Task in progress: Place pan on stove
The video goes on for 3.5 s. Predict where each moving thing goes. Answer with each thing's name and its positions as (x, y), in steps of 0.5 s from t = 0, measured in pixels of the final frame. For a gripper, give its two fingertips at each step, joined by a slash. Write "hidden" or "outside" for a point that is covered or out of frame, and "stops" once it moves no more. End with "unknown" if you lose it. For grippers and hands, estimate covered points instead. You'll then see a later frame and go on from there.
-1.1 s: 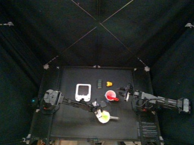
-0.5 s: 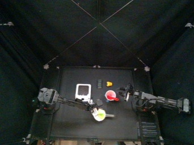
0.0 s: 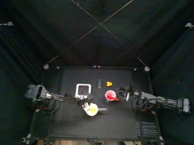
small pan with green food: (93, 110) (87, 100) (86, 91) stops
robot's left gripper: (89, 102)/(89, 103) (83, 94)/(84, 95) (82, 88)/(83, 88) (82, 87)/(82, 87) (81, 87)/(82, 88) stops

